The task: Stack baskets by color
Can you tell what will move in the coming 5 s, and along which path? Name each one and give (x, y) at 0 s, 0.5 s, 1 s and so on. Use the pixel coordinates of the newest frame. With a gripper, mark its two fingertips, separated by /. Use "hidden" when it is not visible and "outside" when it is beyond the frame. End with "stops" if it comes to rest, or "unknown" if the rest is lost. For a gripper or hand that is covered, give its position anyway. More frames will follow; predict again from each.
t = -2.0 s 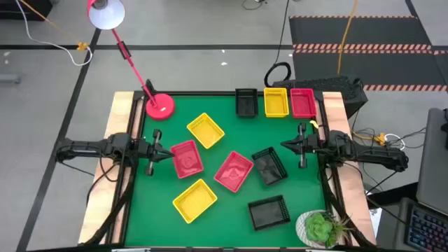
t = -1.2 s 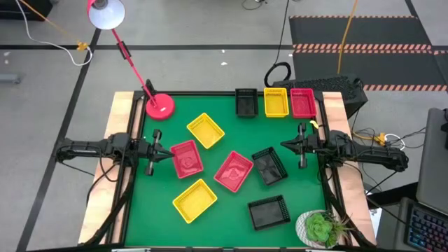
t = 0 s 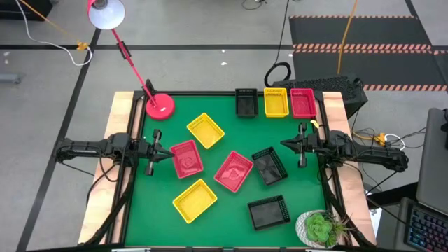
robot's left gripper: (175, 156)/(175, 157) (175, 156)/(175, 157) (175, 156)/(175, 157) (175, 156)/(175, 157) (175, 156)/(175, 157) (175, 156)/(175, 157) (175, 156)/(175, 157) (175, 156)/(175, 157) (169, 149)/(169, 150) (165, 136)/(165, 136) (175, 128)/(175, 128)
robot's right gripper: (280, 144)/(280, 144) (280, 144)/(280, 144) (280, 144)/(280, 144) (284, 140)/(284, 140) (290, 128)/(290, 128) (294, 116)/(294, 116) (290, 115)/(290, 115) stops

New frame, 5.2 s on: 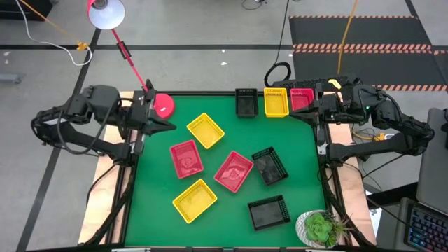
robot's left gripper: (178, 127)/(178, 127) (180, 123)/(180, 123) (195, 124)/(195, 124) (208, 122)/(208, 123) (204, 122)/(204, 122) (204, 125)/(204, 125) stops
robot's right gripper: (290, 114)/(290, 114) (290, 114)/(290, 114) (279, 110)/(279, 110) (271, 112)/(271, 112) (269, 130)/(269, 130) (256, 148)/(256, 148) (247, 168)/(246, 164) (246, 180)/(243, 176) (246, 180)/(243, 177) (245, 176)/(244, 175) (244, 176)/(243, 175)

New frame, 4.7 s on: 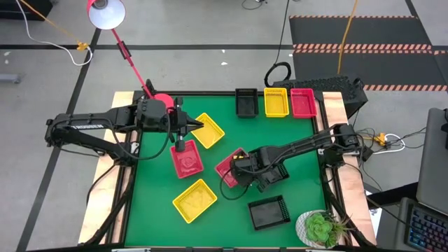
red plastic basket: (234, 168) (234, 167) (236, 161) (242, 149) (248, 137) (260, 120) (282, 98) (302, 90) (310, 90) stops
robot's right gripper: (244, 176)/(244, 176) (244, 174)/(243, 172) (243, 171)/(242, 171) (237, 166)/(237, 165) (246, 154)/(246, 153) (260, 131)/(260, 131) (280, 106)/(281, 106) (301, 95)/(301, 95) (313, 90)/(313, 90) (307, 89)/(308, 89) (298, 91)/(298, 91)

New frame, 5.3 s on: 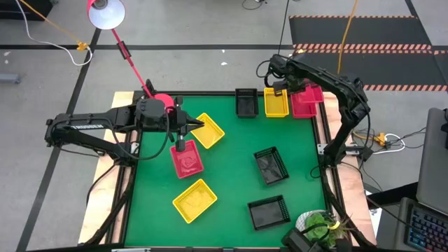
red plastic basket: (307, 92) (306, 95) (305, 97) (304, 98) (303, 100) stops
robot's left gripper: (204, 123)/(205, 125) (204, 123)/(205, 125) (204, 123)/(205, 125) (204, 123)/(205, 125) (204, 123)/(205, 125) (205, 123)/(205, 125) (205, 123)/(205, 125) (205, 123)/(205, 125) (207, 121)/(207, 123) (222, 141)/(222, 144) (204, 145)/(205, 153)
robot's right gripper: (297, 91)/(297, 91) (296, 96)/(297, 95) (296, 98)/(297, 98) (297, 101)/(297, 101) (294, 101)/(294, 101) (293, 101)/(295, 101) (292, 101)/(296, 100) (290, 100)/(291, 100) (272, 123)/(272, 123) (263, 142)/(263, 142) (263, 142)/(263, 142)

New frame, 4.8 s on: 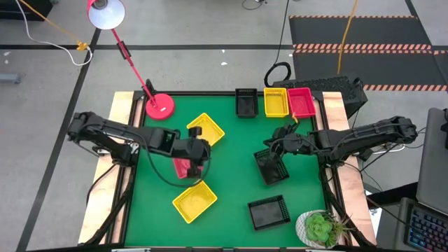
yellow plastic basket: (205, 130) (205, 130) (205, 130) (205, 130) (205, 130) (205, 130) (205, 130) (209, 131) (221, 130) (231, 123) (241, 117)
robot's left gripper: (209, 151)/(209, 158) (213, 142)/(215, 149) (225, 138)/(228, 146) (217, 134)/(221, 143) (211, 132)/(217, 140) (211, 135)/(217, 142) (214, 138)/(218, 144) (215, 143)/(216, 143) (221, 141)/(221, 141) (230, 136)/(230, 137) (238, 131)/(238, 131)
robot's right gripper: (263, 142)/(263, 142) (263, 145)/(263, 145) (262, 144)/(262, 144) (262, 144)/(262, 144) (262, 145)/(262, 145) (262, 145)/(262, 145) (263, 145)/(263, 145) (262, 145)/(262, 145) (263, 139)/(263, 139) (261, 132)/(261, 132) (261, 131)/(261, 131)

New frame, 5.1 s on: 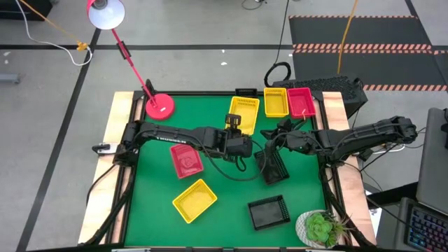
yellow plastic basket: (243, 115) (242, 108) (244, 106) (245, 106) (246, 106) (250, 104) (258, 106) (268, 108) (273, 104) (274, 98) (274, 93)
robot's left gripper: (240, 131)/(240, 131) (238, 124)/(238, 124) (238, 121)/(238, 122) (240, 119)/(240, 119) (242, 119)/(241, 121) (251, 126)/(248, 137) (252, 125)/(252, 140) (246, 120)/(247, 135) (236, 112)/(240, 127) (217, 103)/(222, 117) (217, 107)/(222, 121)
robot's right gripper: (260, 131)/(260, 131) (261, 119)/(264, 118) (258, 111)/(262, 109) (253, 108)/(256, 107) (255, 107)/(255, 107) (259, 102)/(259, 102) (268, 106)/(268, 106) (279, 106)/(279, 106) (284, 101)/(284, 100) (281, 93)/(281, 93) (285, 93)/(285, 93)

